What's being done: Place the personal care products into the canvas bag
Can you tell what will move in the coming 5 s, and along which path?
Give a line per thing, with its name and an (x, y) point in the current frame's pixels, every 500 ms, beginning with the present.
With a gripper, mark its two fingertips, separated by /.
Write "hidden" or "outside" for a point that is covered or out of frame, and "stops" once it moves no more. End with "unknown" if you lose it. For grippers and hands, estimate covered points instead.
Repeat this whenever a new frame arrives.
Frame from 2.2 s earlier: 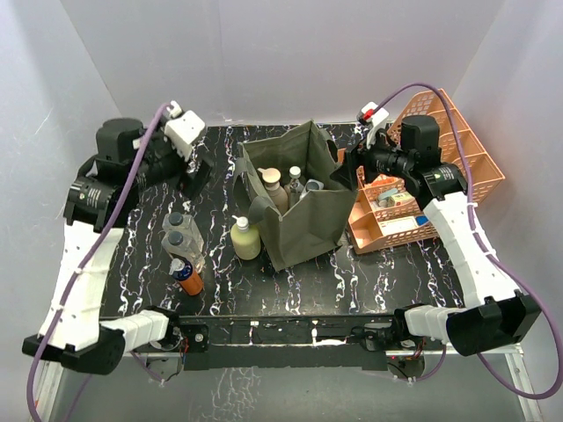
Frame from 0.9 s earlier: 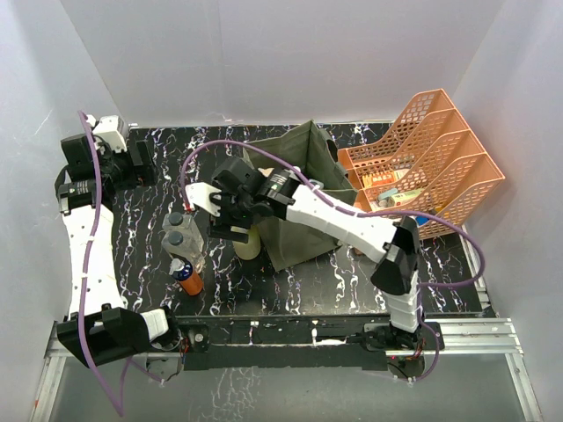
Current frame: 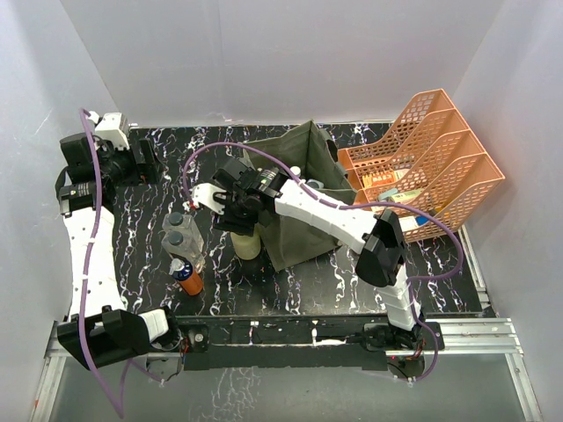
yellow-green pump bottle: (245, 239) (245, 239) (245, 240) (243, 240) (235, 237) (226, 220) (218, 203) (225, 182) (240, 160) (273, 162) (307, 164)
robot's left gripper: (131, 167)/(163, 165) (131, 167)/(164, 165) (135, 163)/(167, 161) (140, 164)/(169, 159) (139, 163)/(167, 154) (144, 162)/(172, 157) (141, 166)/(170, 161) (139, 167)/(169, 163) (149, 170)/(177, 168) (179, 150)/(206, 159) (233, 138)/(246, 167)
robot's right gripper: (240, 232)/(242, 215) (242, 232)/(244, 222) (241, 233)/(243, 222) (239, 234)/(241, 223) (232, 229)/(235, 218) (225, 214)/(227, 202) (216, 196)/(220, 182) (222, 176)/(227, 162) (235, 147)/(243, 132) (296, 121)/(306, 109) (304, 145)/(313, 135)

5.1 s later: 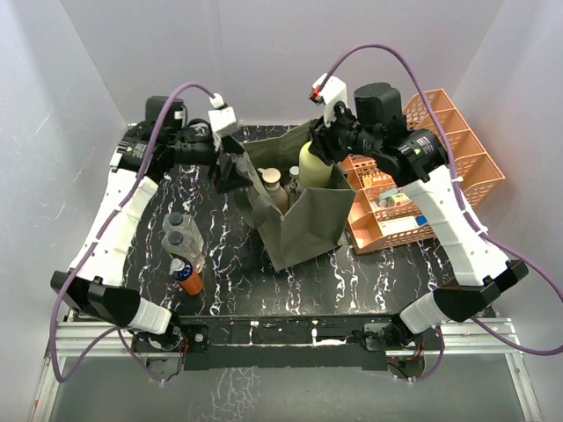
yellow-green pump bottle: (316, 164) (316, 171) (313, 182) (310, 192) (310, 192) (307, 194) (303, 201) (301, 209) (302, 212) (305, 210) (309, 209)
robot's left gripper: (246, 152)/(255, 183) (285, 191)/(283, 222) (300, 209)/(298, 226) (298, 224)/(298, 228) (296, 225)/(295, 229) (294, 227)/(293, 231) (291, 231)/(289, 235) (289, 233)/(288, 237) (289, 233)/(288, 237) (288, 239)/(287, 243) (294, 241)/(293, 245)
robot's right gripper: (310, 147)/(319, 137) (310, 157)/(319, 149) (308, 164)/(315, 154) (304, 172)/(309, 162) (298, 170)/(304, 160) (296, 167)/(302, 157) (291, 181)/(295, 172) (291, 192)/(296, 183) (303, 200)/(308, 190) (314, 203)/(319, 194) (320, 200)/(326, 191)

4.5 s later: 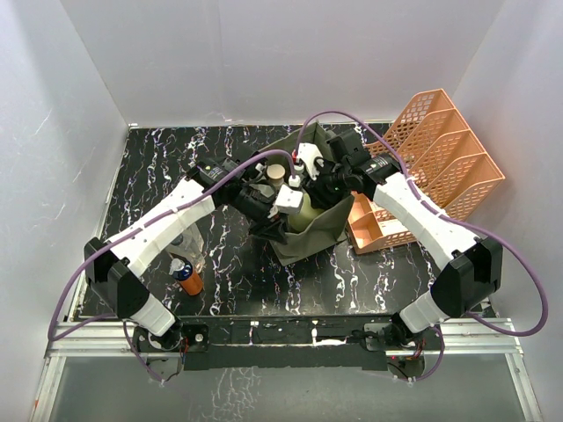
robot's left gripper: (288, 239)/(287, 243) (294, 242)/(293, 245) (298, 238)/(296, 242) (299, 235)/(298, 239) (298, 238)/(297, 242) (298, 238)/(297, 241) (299, 237)/(298, 241) (299, 237)/(298, 240) (302, 227)/(298, 239) (277, 180)/(278, 208) (179, 191)/(196, 213)
robot's right gripper: (314, 203)/(319, 194) (320, 200)/(326, 192) (319, 202)/(324, 195) (323, 210)/(328, 202) (325, 211)/(330, 202) (328, 209)/(333, 201) (324, 209)/(330, 197) (316, 192)/(325, 176) (307, 160)/(318, 143) (303, 151)/(314, 134) (302, 152)/(314, 135)

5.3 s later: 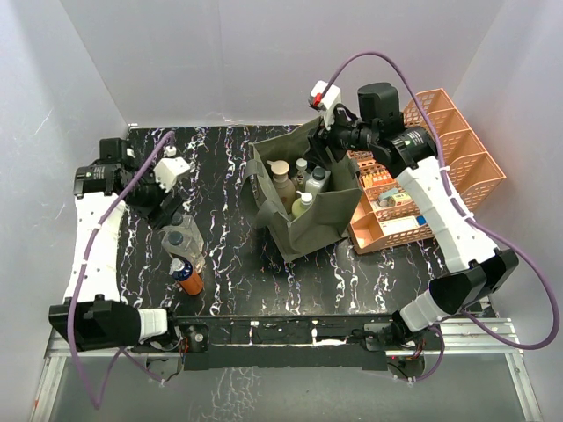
clear square bottle with yellow label: (183, 232) (183, 232) (183, 232) (184, 232) (187, 231) (191, 229) (198, 205) (209, 144) (242, 121) (282, 151) (286, 159)
robot's left gripper: (154, 202)/(171, 222) (151, 209)/(161, 231) (163, 212)/(166, 235) (168, 213)/(167, 234) (174, 214)/(172, 230) (187, 215)/(185, 232) (193, 202)/(194, 215) (192, 130)/(203, 141) (228, 98)/(239, 107) (278, 129)/(287, 139) (281, 137)/(289, 147)
robot's right gripper: (304, 154)/(316, 137) (304, 155)/(316, 137) (305, 158)/(316, 140) (305, 159)/(317, 140) (305, 159)/(316, 141) (304, 162)/(316, 143) (305, 163)/(316, 145) (309, 160)/(321, 141) (317, 159)/(330, 141) (332, 174)/(342, 152) (320, 205)/(324, 187)

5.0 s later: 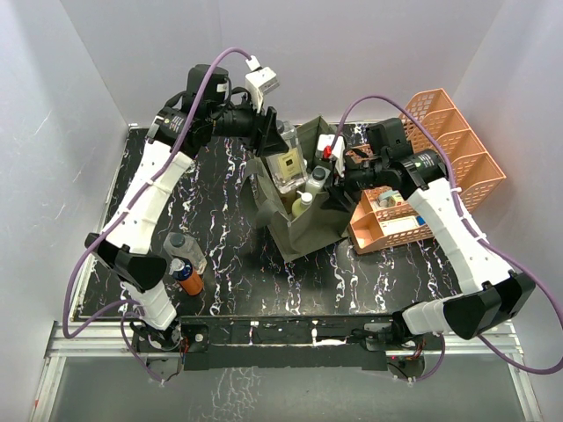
clear square bottle with yellow label: (286, 159) (291, 168) (293, 178) (296, 181) (300, 180) (298, 184) (299, 193) (299, 200) (299, 206) (301, 208) (304, 208)
robot's left gripper: (281, 138)/(289, 147) (288, 151)/(295, 160) (294, 163)/(299, 174) (293, 162)/(298, 175) (301, 163)/(305, 176) (297, 167)/(301, 181) (298, 176)/(303, 188) (293, 189)/(298, 200) (296, 197)/(299, 209) (301, 200)/(303, 212) (307, 201)/(309, 213)
robot's right gripper: (320, 205)/(324, 188) (322, 210)/(322, 207) (326, 218)/(327, 214) (329, 229)/(329, 226) (327, 218)/(328, 215) (324, 206)/(325, 203) stops

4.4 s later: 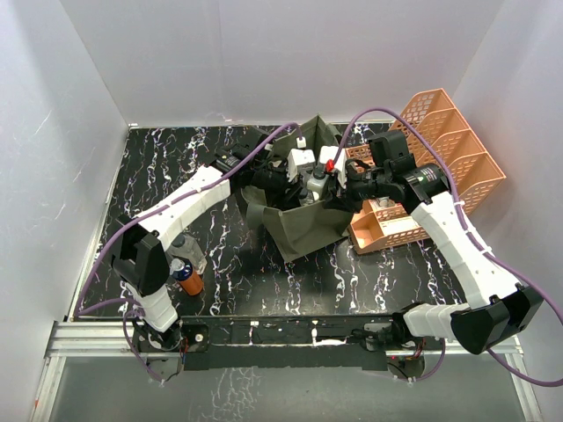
robot's left gripper: (300, 199)/(303, 211) (307, 202)/(308, 214) (307, 200)/(311, 212) (305, 205)/(309, 217) (302, 207)/(306, 219) (300, 206)/(303, 218) (297, 204)/(304, 224) (300, 188)/(307, 214) (289, 161)/(298, 189) (203, 131)/(224, 159) (148, 191)/(173, 219)

